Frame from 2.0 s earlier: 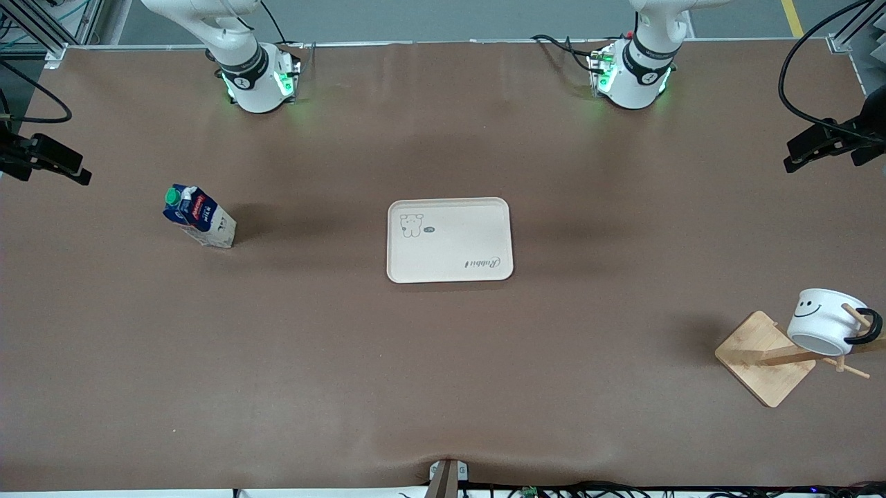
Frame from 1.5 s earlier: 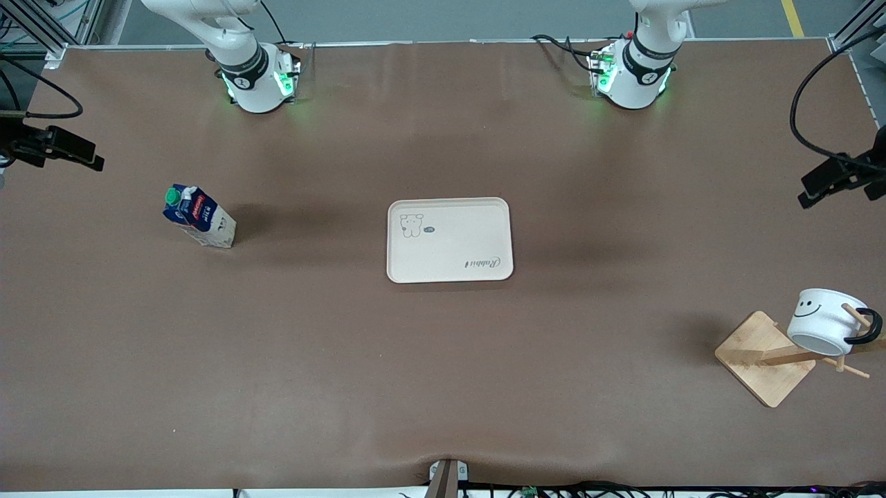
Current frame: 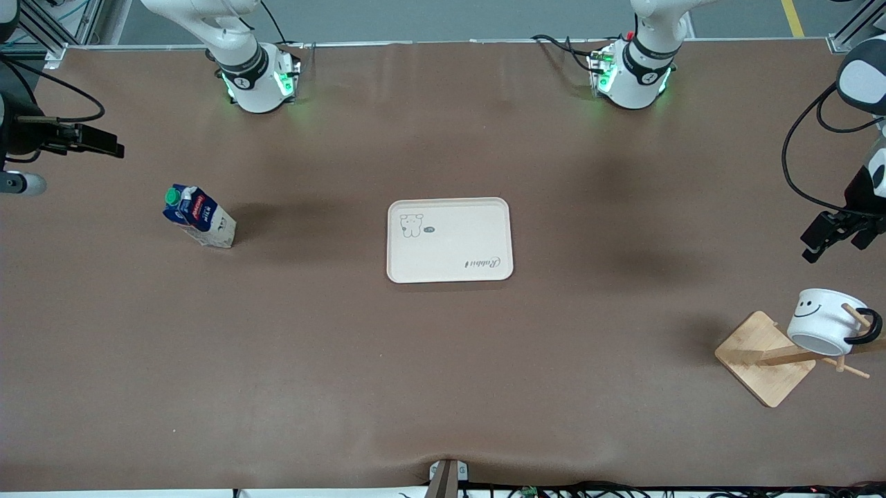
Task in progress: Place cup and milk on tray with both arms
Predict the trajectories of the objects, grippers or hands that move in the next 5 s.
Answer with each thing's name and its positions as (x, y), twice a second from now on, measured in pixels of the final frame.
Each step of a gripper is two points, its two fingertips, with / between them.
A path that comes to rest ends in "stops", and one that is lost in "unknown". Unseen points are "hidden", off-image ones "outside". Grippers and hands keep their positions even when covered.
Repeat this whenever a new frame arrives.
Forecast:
white smiley mug: (829, 322) (829, 322) (829, 322) (829, 322) (831, 325) (829, 321) (790, 300) (724, 281) (644, 260) (563, 239) hidden
robot's left gripper: (810, 260)/(855, 247) (802, 265)/(843, 260) (822, 287)/(863, 284) (815, 309)/(843, 306) (816, 313)/(824, 313) (812, 306)/(816, 306) (776, 286)/(779, 286) (712, 270)/(715, 269) (616, 241)/(620, 241) (540, 221)/(544, 220) (489, 220)/(492, 218)
robot's right gripper: (68, 149)/(121, 152) (73, 153)/(125, 155) (86, 166)/(136, 169) (100, 162)/(151, 164) (102, 175)/(150, 178) (127, 198)/(170, 203) (125, 197)/(166, 204) (145, 194)/(183, 201) (159, 195)/(195, 202) (167, 199)/(199, 205) (178, 199)/(199, 202)

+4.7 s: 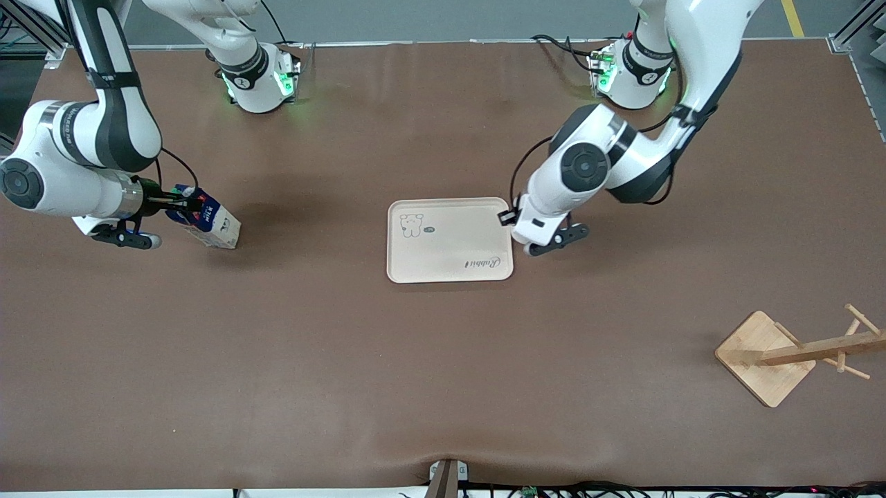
blue and white milk carton: (206, 219) (209, 210) (213, 201) (230, 197) (273, 194) (333, 202) (385, 220) (405, 222) stops
white smiley mug: (529, 230) hidden (486, 218) stops
robot's left gripper: (514, 218)/(517, 217) (477, 222)/(480, 220) (473, 224)/(476, 222) (469, 228)/(483, 218) (474, 255)/(506, 231) (582, 275)/(619, 250) (673, 260)/(716, 237) (762, 237)/(813, 219) (791, 219)/(846, 199) (799, 196)/(861, 178) (808, 165)/(873, 151)
robot's right gripper: (176, 200)/(197, 204) (179, 193)/(200, 196) (180, 185)/(201, 187) (199, 178)/(221, 178) (233, 175)/(255, 175) (313, 180)/(336, 182) (375, 203)/(396, 204) (395, 207)/(416, 207) (393, 207)/(422, 207) (384, 205)/(424, 204) (374, 204)/(418, 203)

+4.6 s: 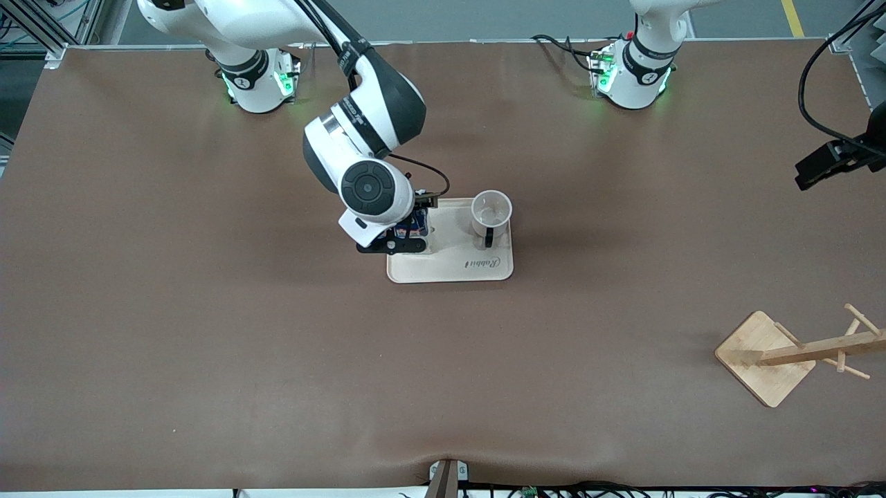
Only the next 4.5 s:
robot's left gripper: (801, 184)/(865, 167) (806, 162)/(871, 148) (797, 165)/(859, 153) (777, 168)/(837, 158) (768, 163)/(828, 155) stops
robot's right gripper: (381, 204)/(422, 203) (362, 203)/(407, 202) (259, 198)/(311, 206) (134, 162)/(190, 178) (72, 135)/(124, 145) (15, 129)/(67, 132) (50, 159)/(103, 159) (53, 150)/(106, 149) stops

